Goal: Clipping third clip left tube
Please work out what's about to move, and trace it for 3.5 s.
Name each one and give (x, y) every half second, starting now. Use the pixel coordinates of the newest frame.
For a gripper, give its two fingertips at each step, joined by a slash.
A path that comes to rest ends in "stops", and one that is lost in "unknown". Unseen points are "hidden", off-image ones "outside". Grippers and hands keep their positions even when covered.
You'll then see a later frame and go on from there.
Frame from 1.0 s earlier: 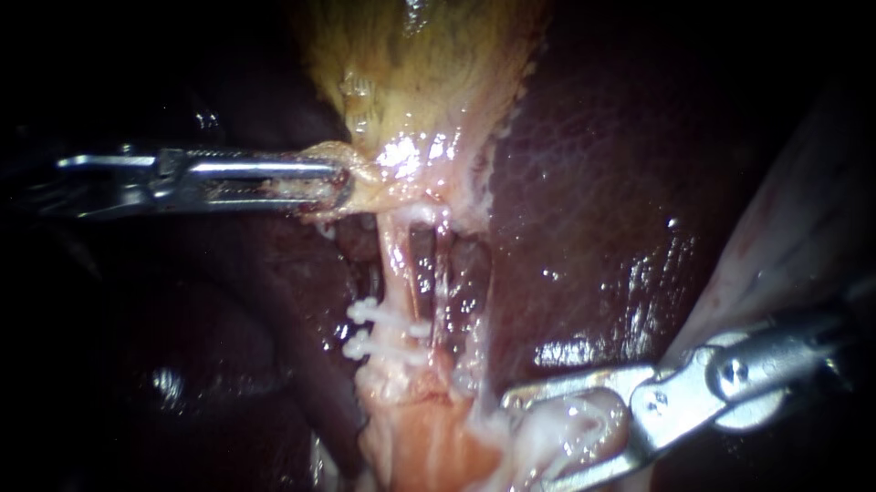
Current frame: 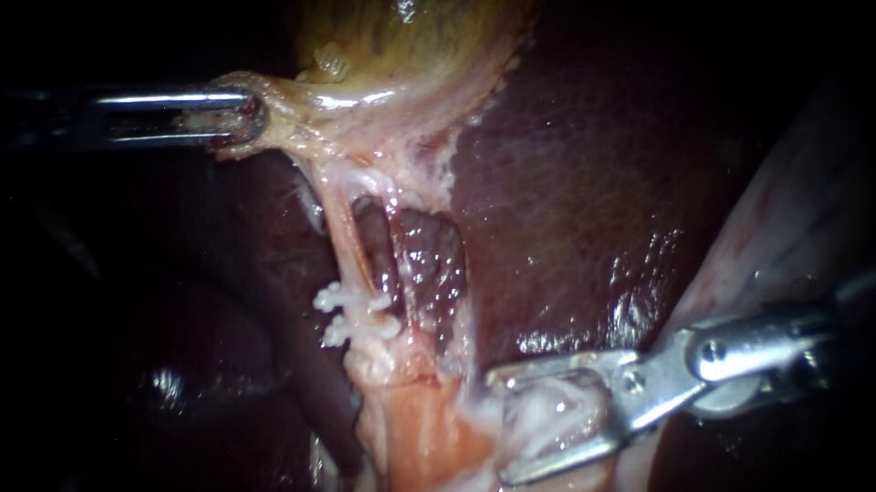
white surgical clip: (554, 418) (474, 326) (424, 251) (367, 243) (338, 230) (349, 230) (342, 213) (342, 202)
left gripper: (264, 111)/(259, 126) (267, 114)/(261, 129) (270, 116)/(264, 131) (272, 116)/(267, 131) (278, 118)/(272, 133) stops
right gripper: (486, 377)/(501, 476) (420, 290)/(419, 377) (379, 220)/(370, 297) (333, 210)/(309, 279) (287, 195)/(274, 269) (293, 197)/(282, 265) (288, 203)/(286, 225) (286, 193)/(285, 210)

